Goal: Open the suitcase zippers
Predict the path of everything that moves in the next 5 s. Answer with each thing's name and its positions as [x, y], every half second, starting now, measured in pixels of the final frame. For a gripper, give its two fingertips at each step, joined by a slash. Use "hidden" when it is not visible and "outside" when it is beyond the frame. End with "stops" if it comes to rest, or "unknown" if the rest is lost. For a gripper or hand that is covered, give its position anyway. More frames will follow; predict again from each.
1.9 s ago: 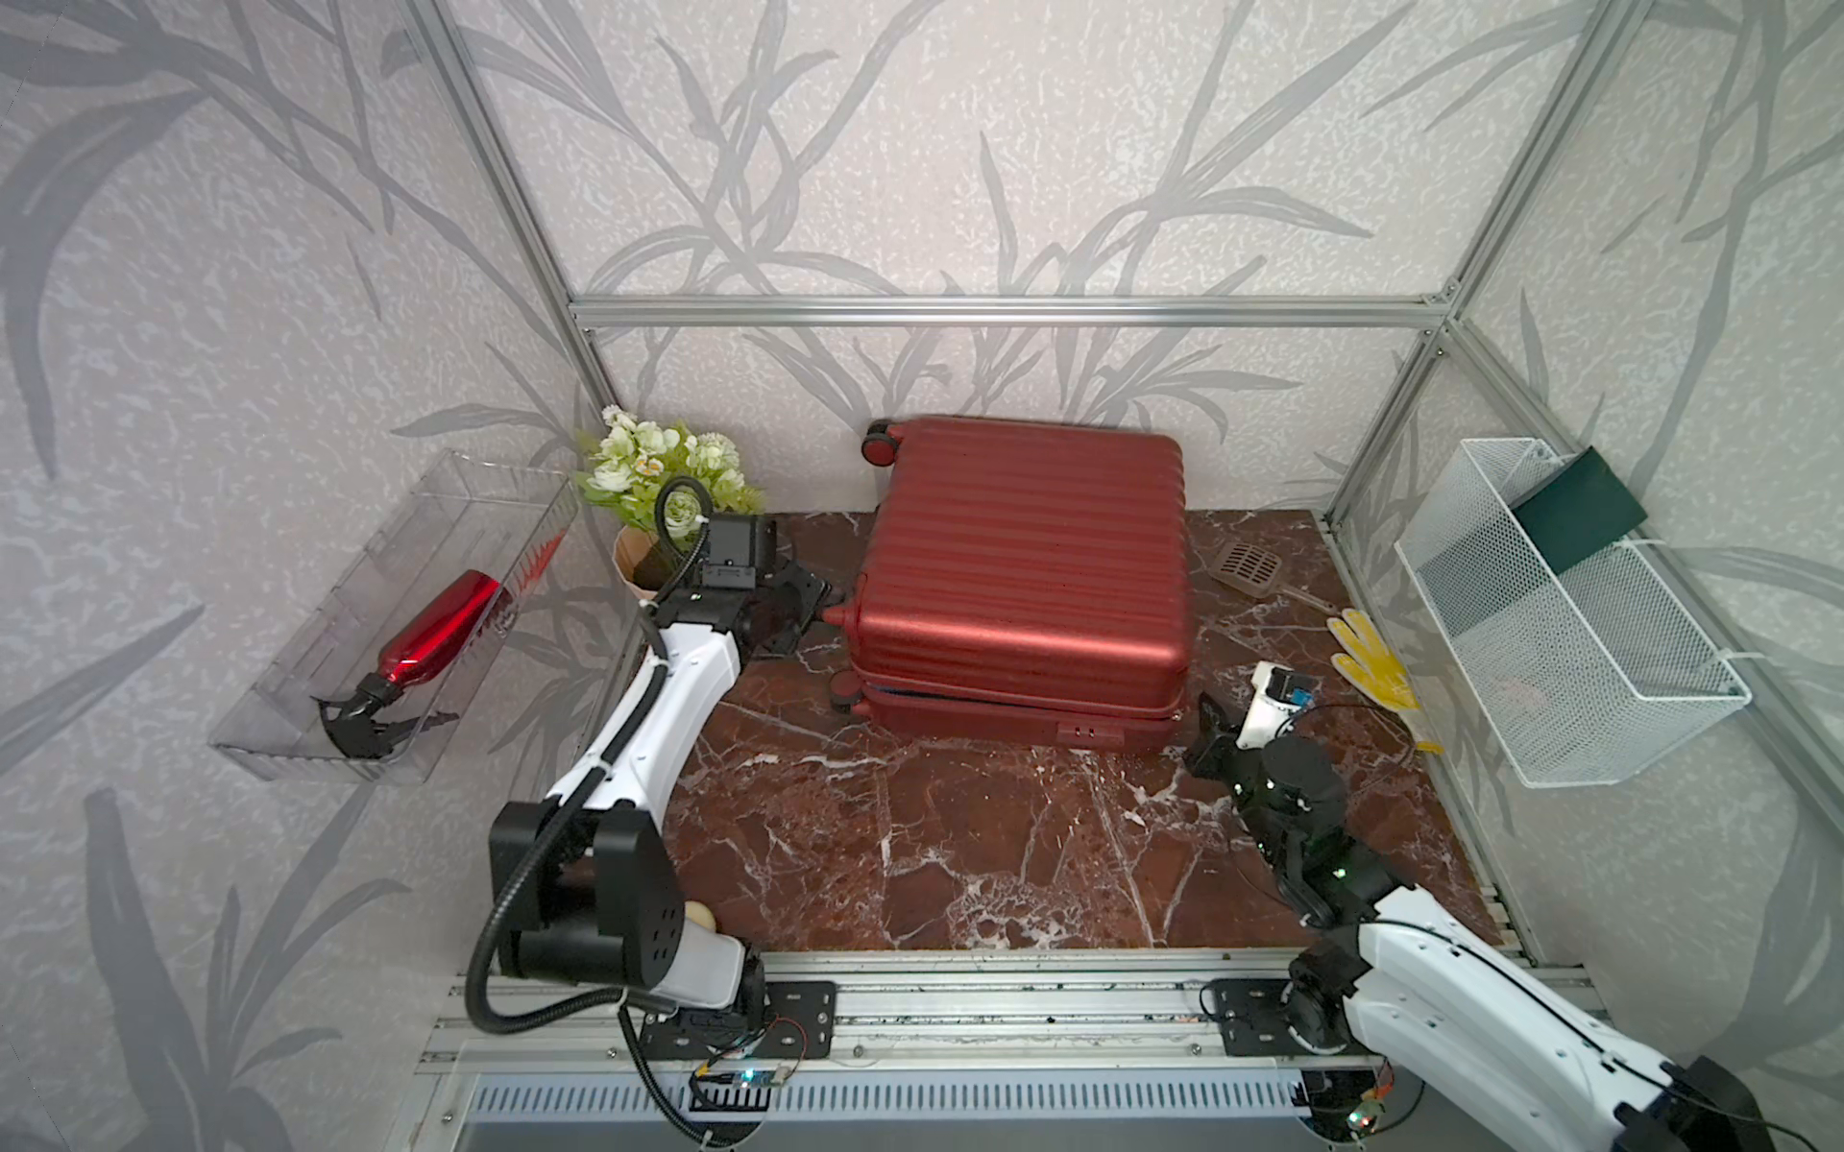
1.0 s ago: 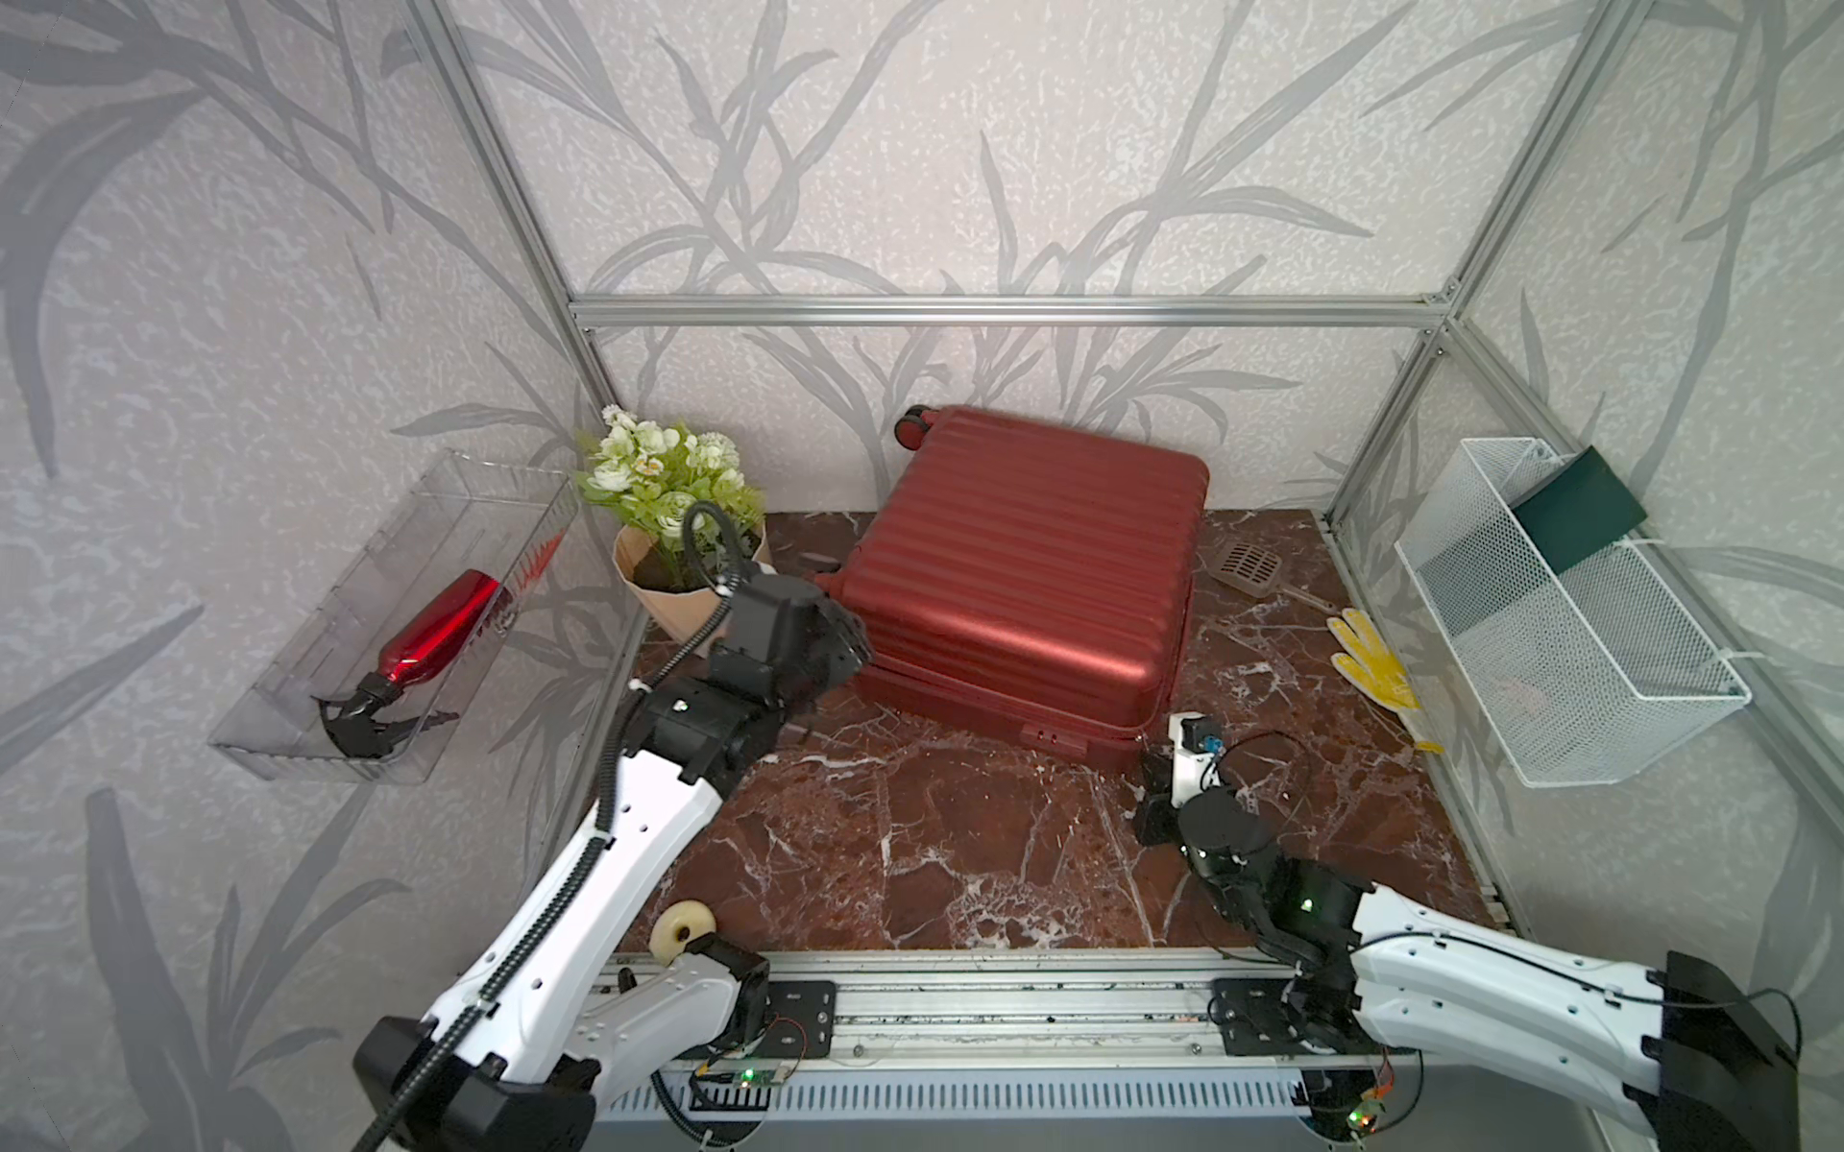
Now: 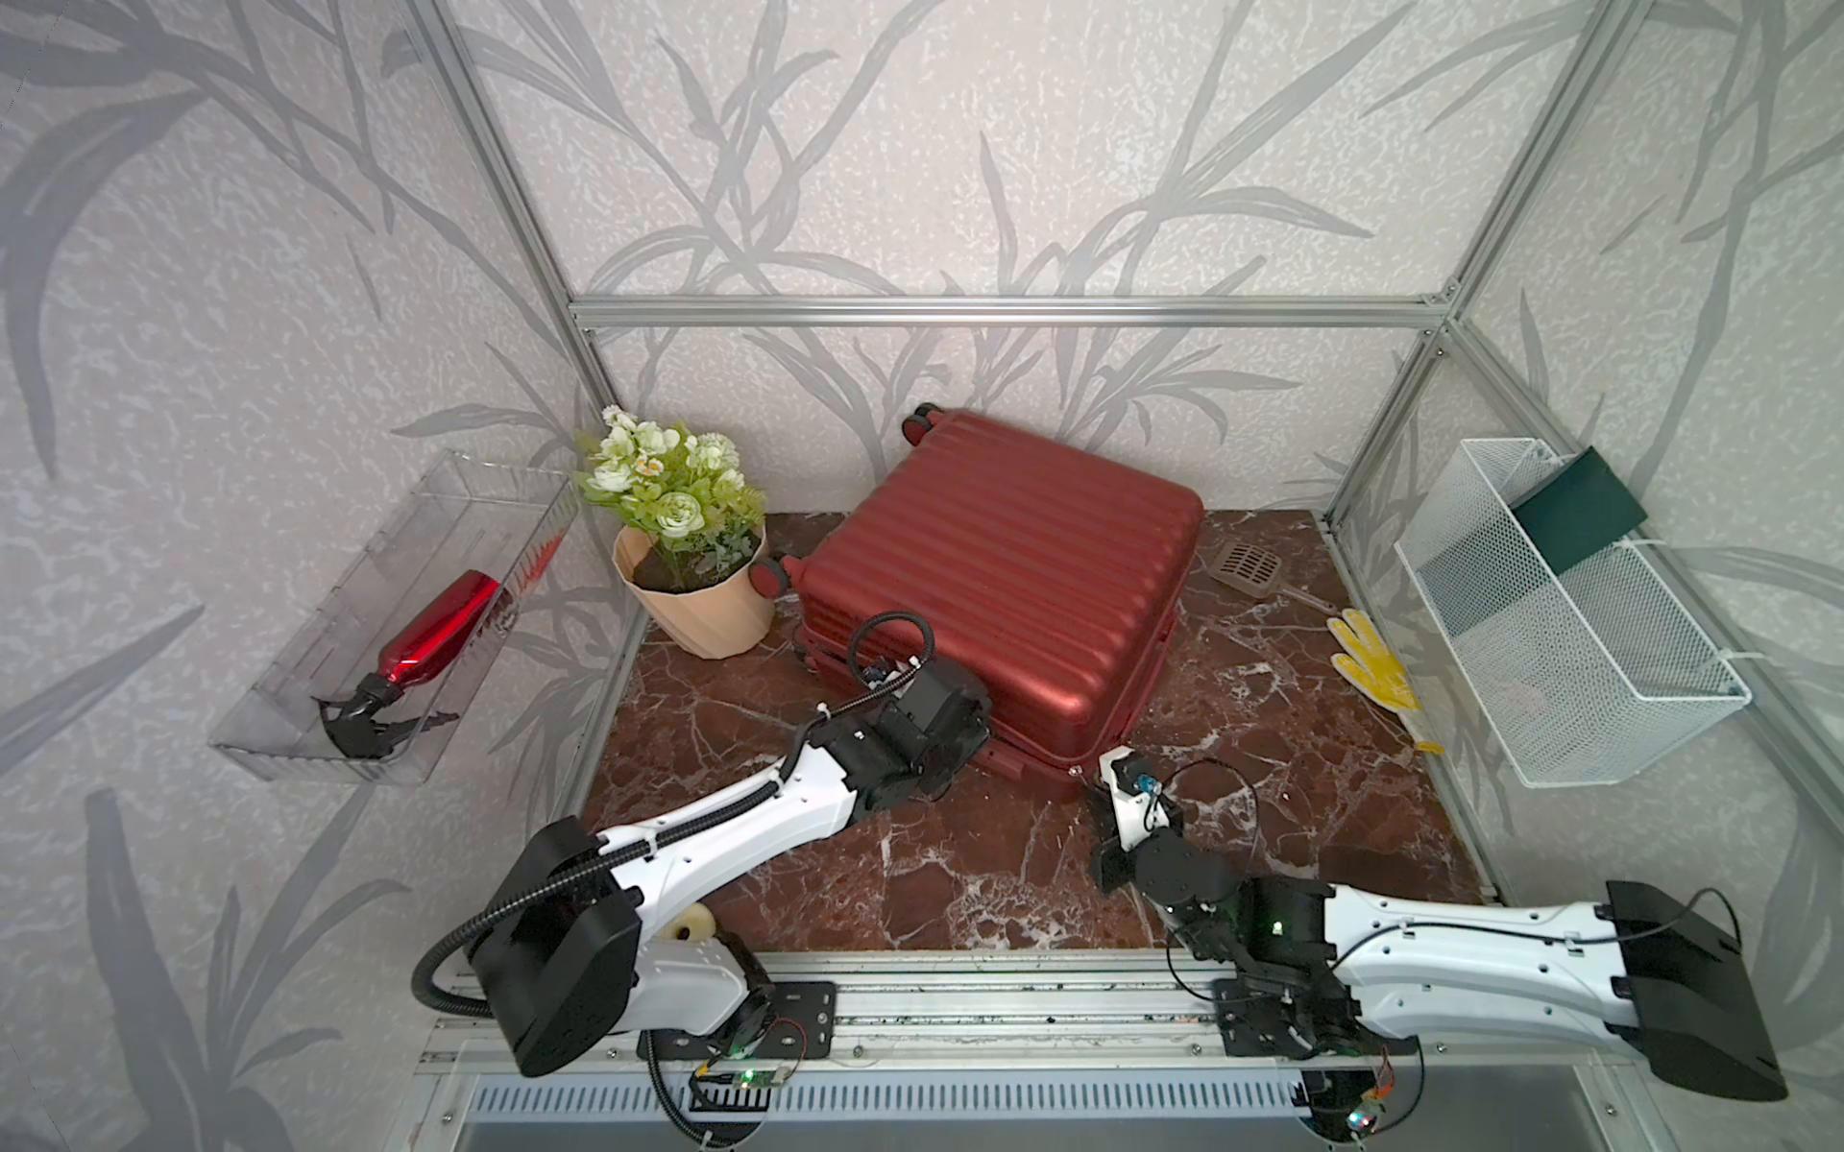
red hard-shell suitcase: [1000, 593] [1000, 593] [1000, 593] [1000, 595] [1006, 605] [1033, 611] [1053, 608] [1034, 606] [994, 599] stops
left gripper: [988, 720]/[980, 732] [974, 724]/[965, 734] [963, 713]/[954, 722] [939, 710]/[931, 721] [919, 711]/[913, 722] [900, 634]/[895, 647] [899, 604]/[895, 617] [917, 732]/[911, 743] [958, 742]/[953, 753] [944, 722]/[936, 731] [933, 717]/[925, 725]
right gripper: [1089, 783]/[1098, 778] [1089, 785]/[1098, 780] [1090, 776]/[1099, 770] [1119, 741]/[1127, 734] [1181, 672]/[1187, 663] [1205, 702]/[1214, 695] [1177, 756]/[1185, 751] [1127, 760]/[1135, 754] [1058, 777]/[1066, 772] [1062, 775]/[1071, 769] [1091, 773]/[1100, 767]

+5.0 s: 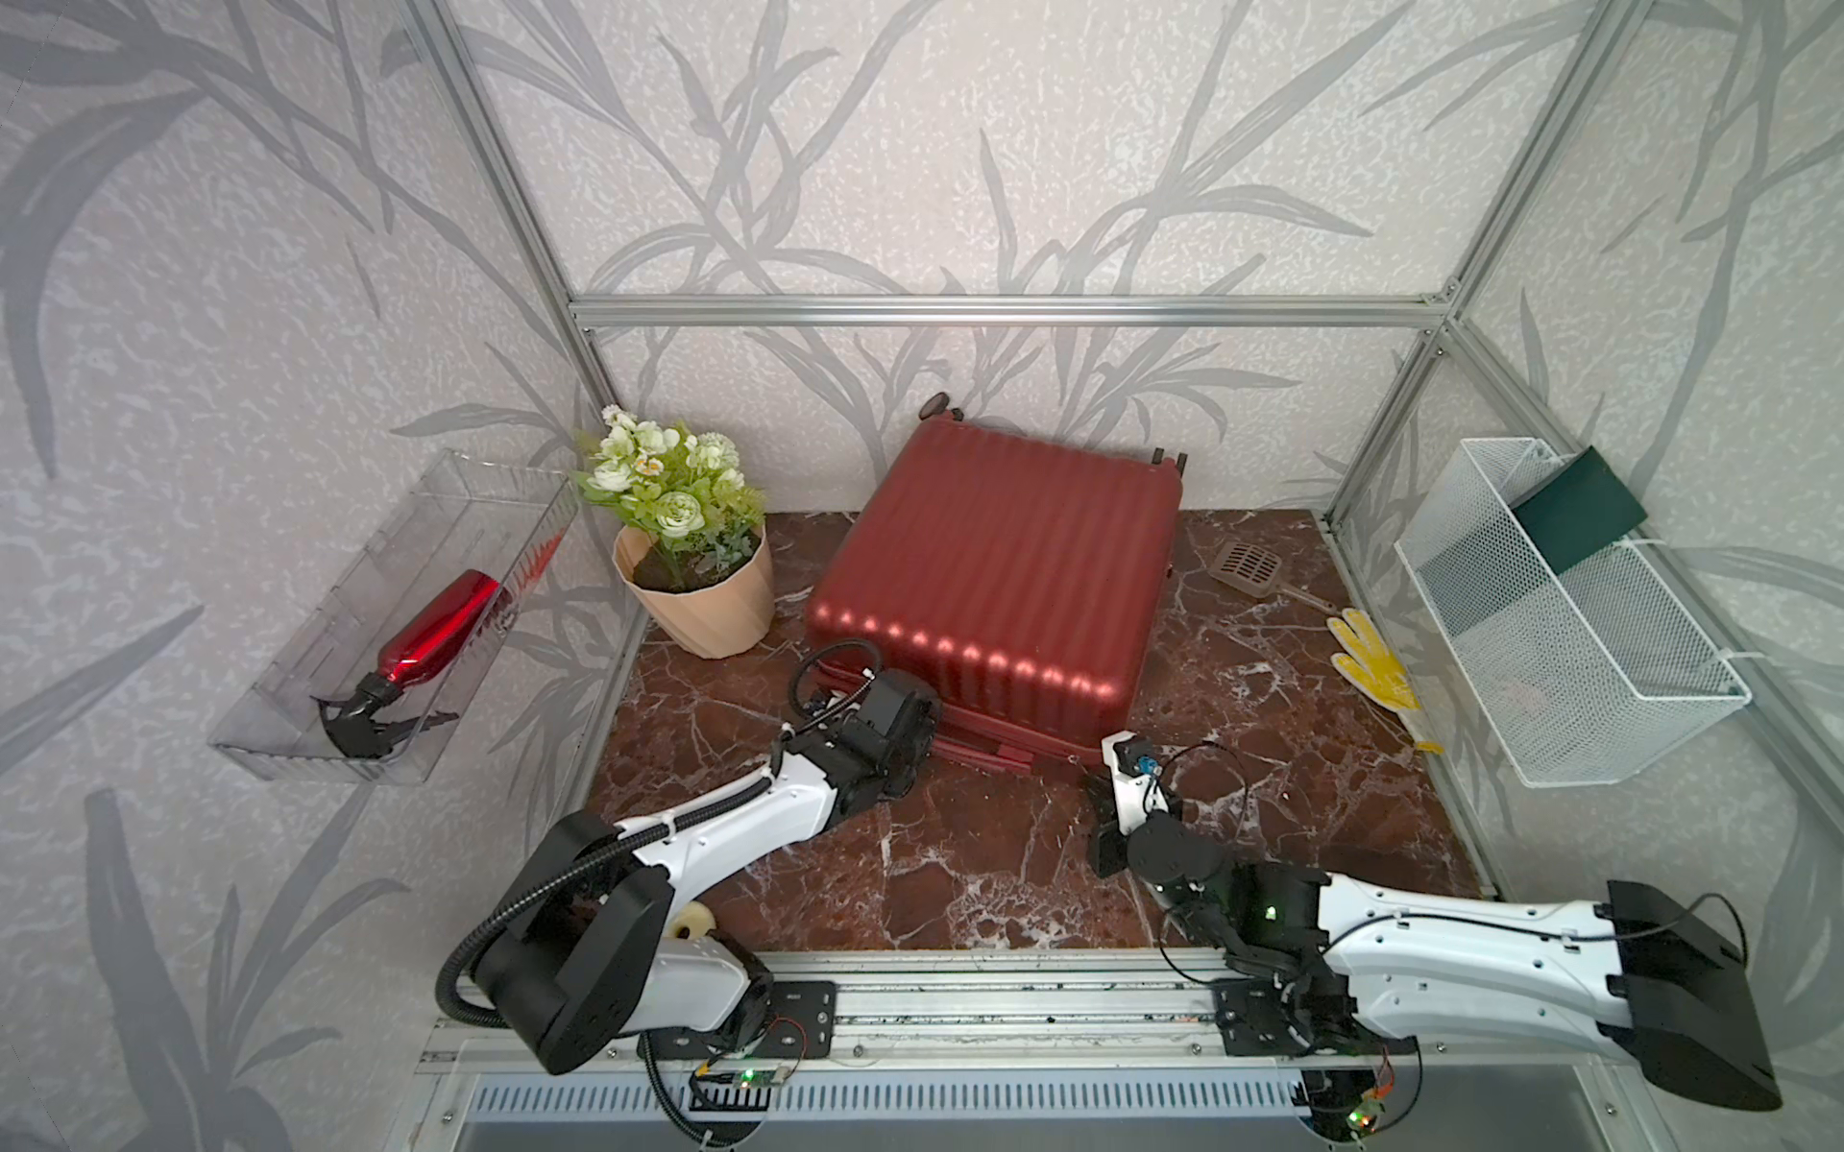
red hard-shell suitcase: [1000, 599] [1004, 599] [1003, 599] [987, 598] [978, 608] [977, 611] [983, 613] [1039, 612] [1112, 609] [1147, 608] [1147, 608]
left gripper: [933, 717]/[925, 726] [928, 713]/[919, 722] [924, 712]/[916, 720] [914, 696]/[908, 708] [878, 558]/[886, 598] [868, 513]/[877, 548] [865, 526]/[874, 558] [927, 540]/[931, 576] [1012, 551]/[1009, 592] [981, 476]/[989, 521] [1013, 436]/[1020, 478]
right gripper: [1089, 775]/[1098, 769] [1122, 753]/[1131, 747] [1143, 706]/[1151, 700] [1157, 674]/[1164, 662] [1170, 698]/[1164, 655] [1117, 690]/[1110, 652] [1104, 616]/[1111, 583] [1121, 593]/[1126, 557] [1140, 597]/[1136, 554] [1169, 646]/[1157, 599] [1209, 692]/[1213, 646]

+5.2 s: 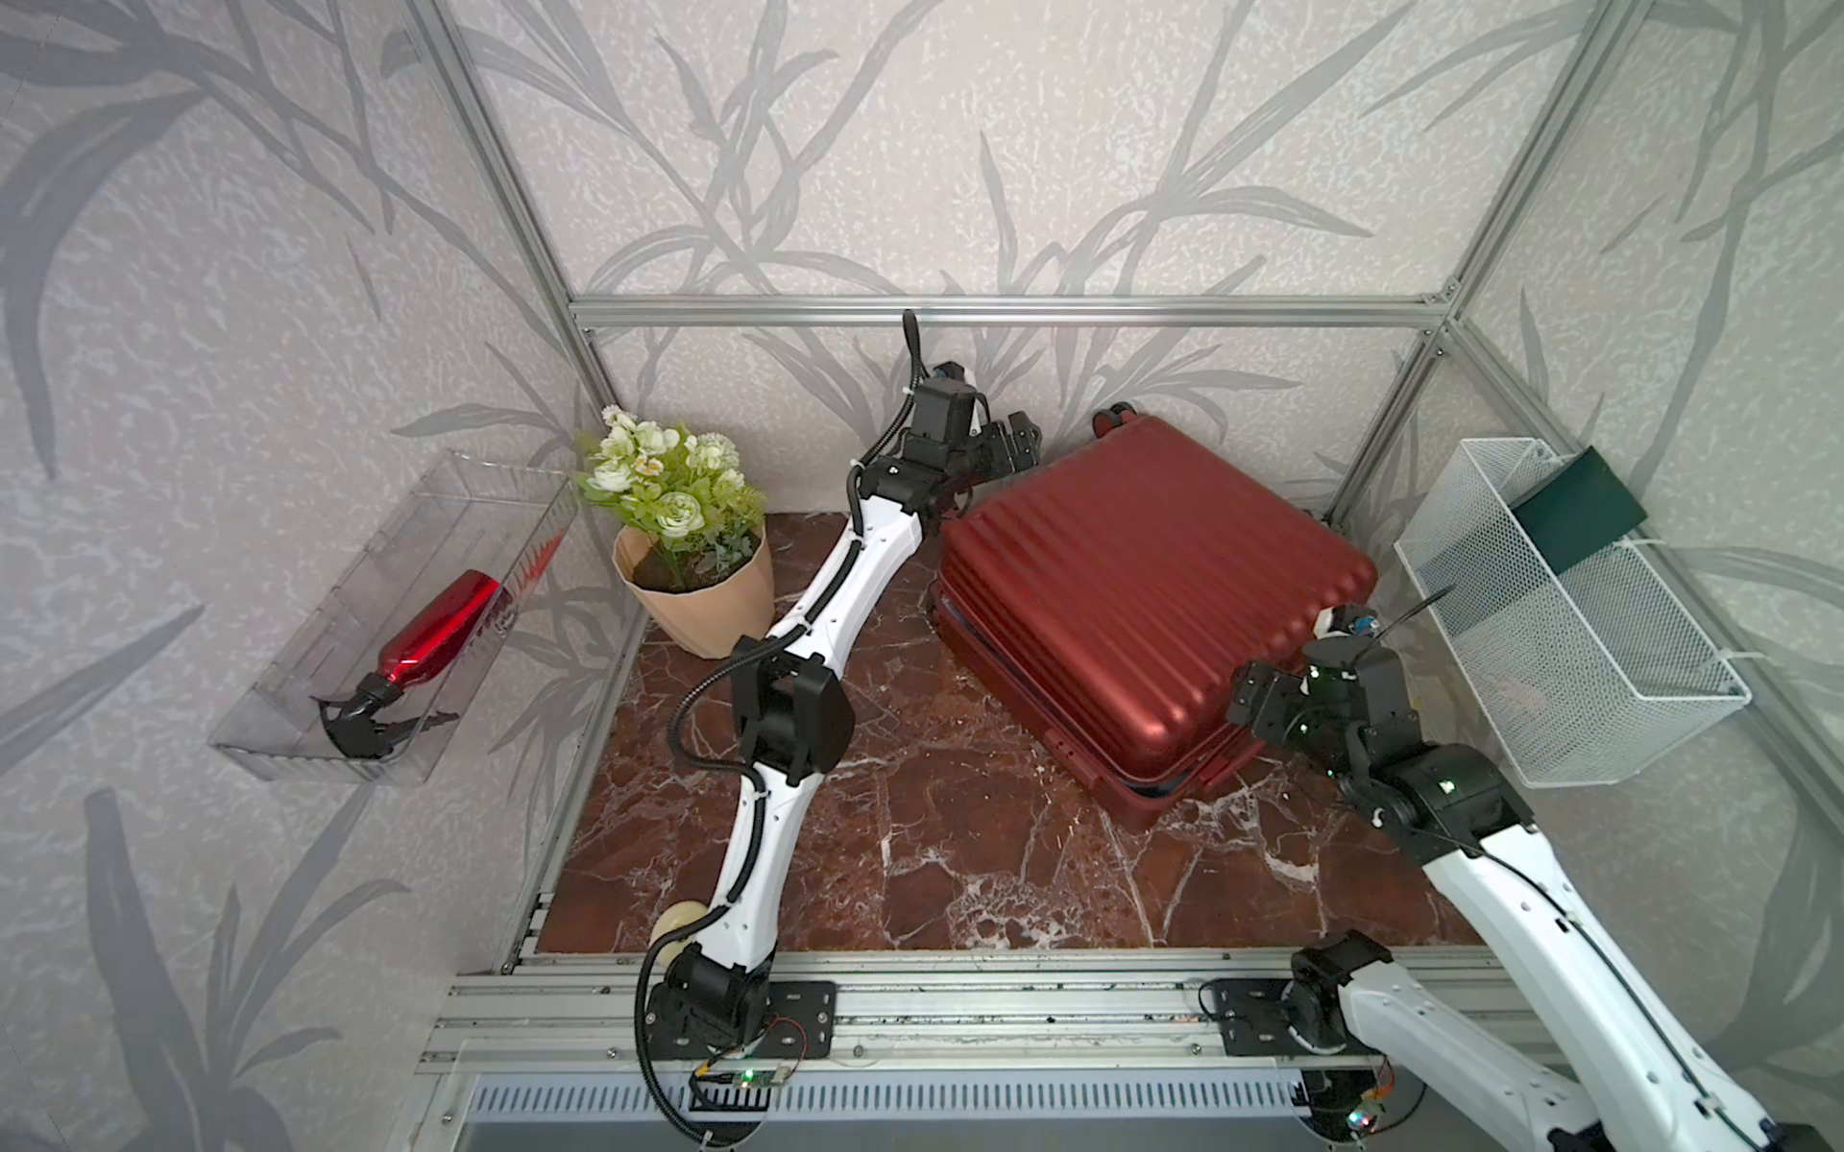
red hard-shell suitcase: [1147, 608] [1137, 612] [1078, 625] [1049, 631] [1049, 631] [1049, 631] [1049, 629] [1051, 635] [1052, 628] [1052, 617] [1047, 582]
left gripper: [1029, 418]/[1034, 458] [1029, 463]/[1032, 499] [971, 528]/[976, 564] [888, 586]/[900, 621] [881, 627]/[887, 655] [868, 632]/[876, 658] [855, 614]/[866, 648] [853, 596]/[864, 636] [857, 517]/[871, 557] [861, 421]/[878, 461] [829, 400]/[856, 443]
right gripper: [1227, 714]/[1239, 668] [1203, 685]/[1208, 647] [1175, 655]/[1176, 617] [1194, 674]/[1188, 629] [1205, 714]/[1188, 663] [1209, 736]/[1186, 679] [1229, 751]/[1206, 693] [1259, 759]/[1252, 706] [1228, 734]/[1210, 683] [1182, 702]/[1145, 650] [1116, 554]/[1098, 501]

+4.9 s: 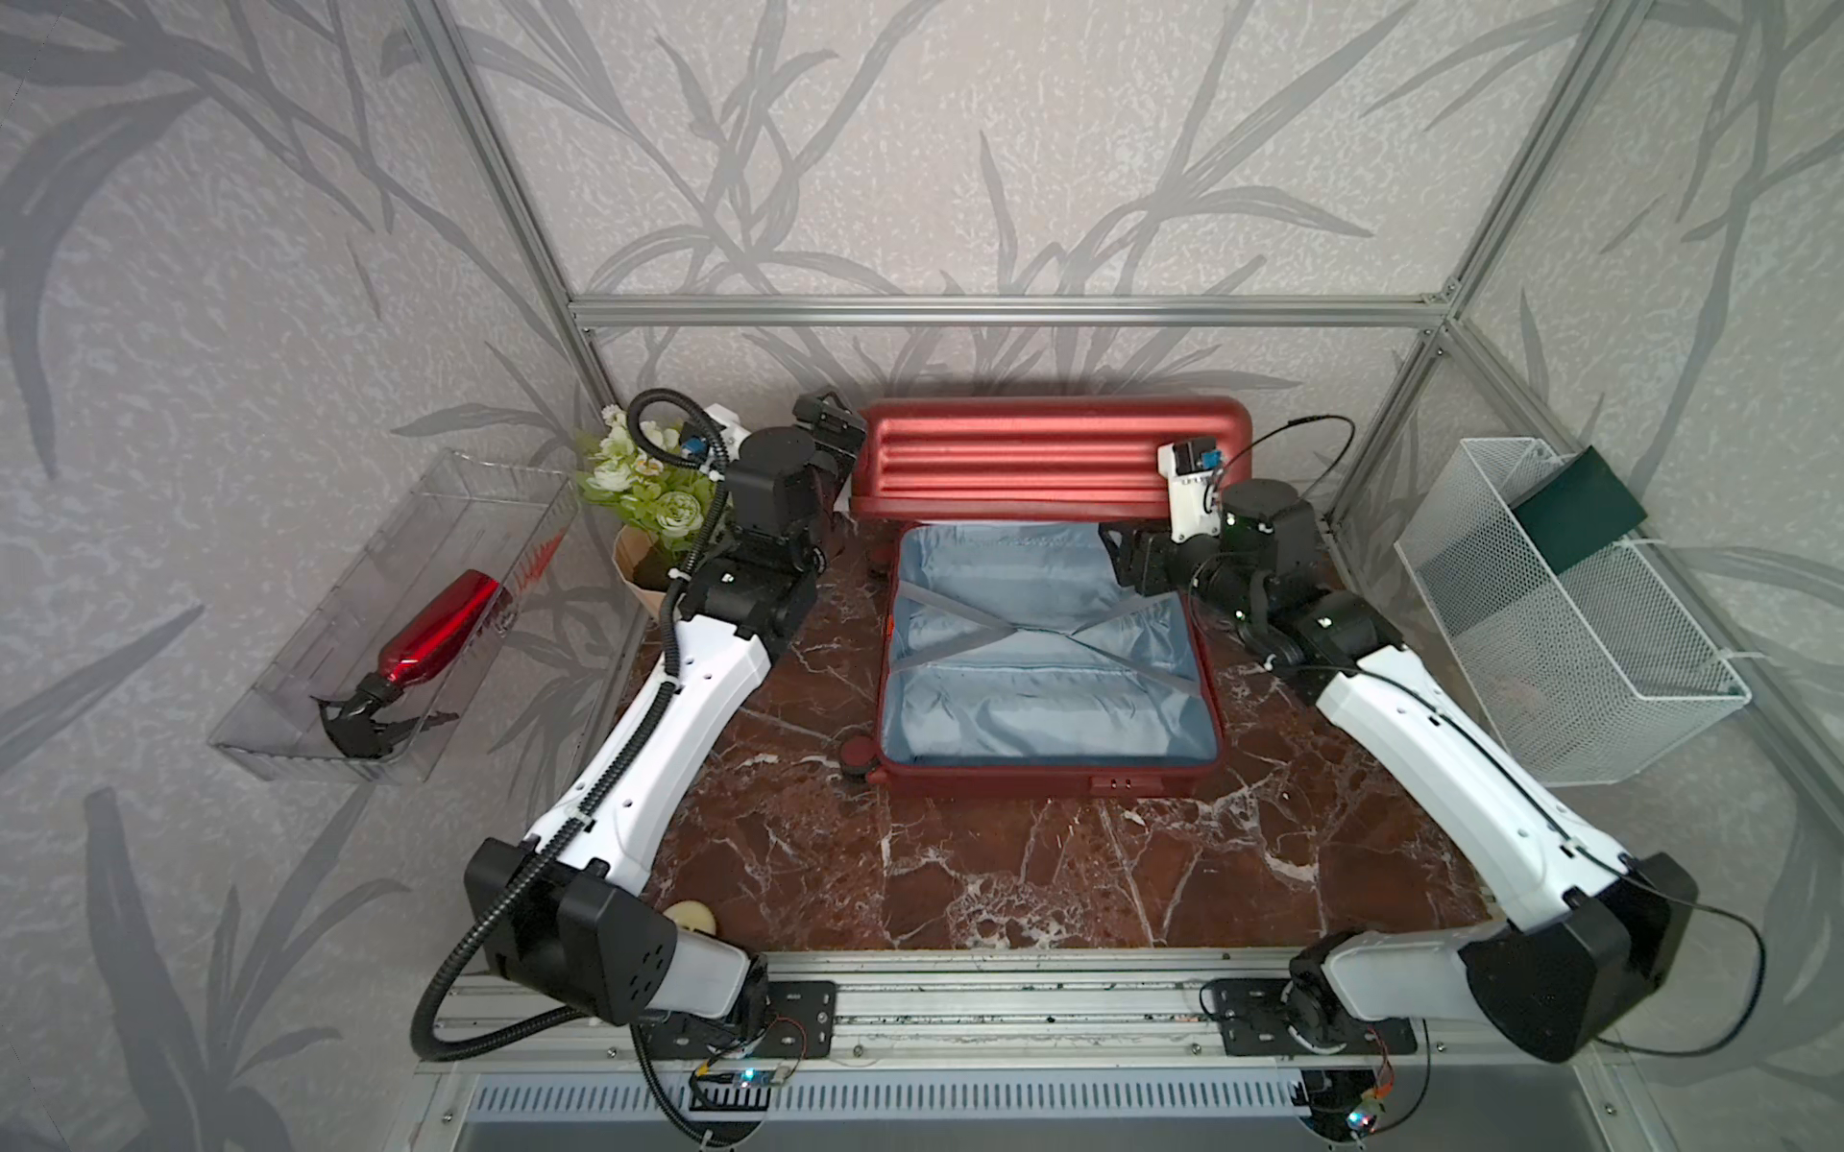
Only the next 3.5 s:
red hard-shell suitcase: [1049, 593] [1042, 539] [1040, 516] [1040, 510] [1040, 510] [1039, 507] [1031, 503] [1023, 501]
left gripper: [836, 395]/[862, 435] [801, 424]/[834, 476] [837, 483]/[856, 540] [859, 510]/[870, 567] [837, 560]/[845, 607] [796, 644]/[803, 681] [796, 689]/[803, 721] [807, 683]/[810, 717]
right gripper: [1121, 582]/[1101, 530] [1096, 441]/[1087, 384] [1087, 380]/[1079, 320] [1078, 369]/[1069, 302] [1132, 513]/[1121, 456] [1195, 667]/[1192, 627] [1202, 699]/[1206, 671] [1198, 688]/[1201, 656]

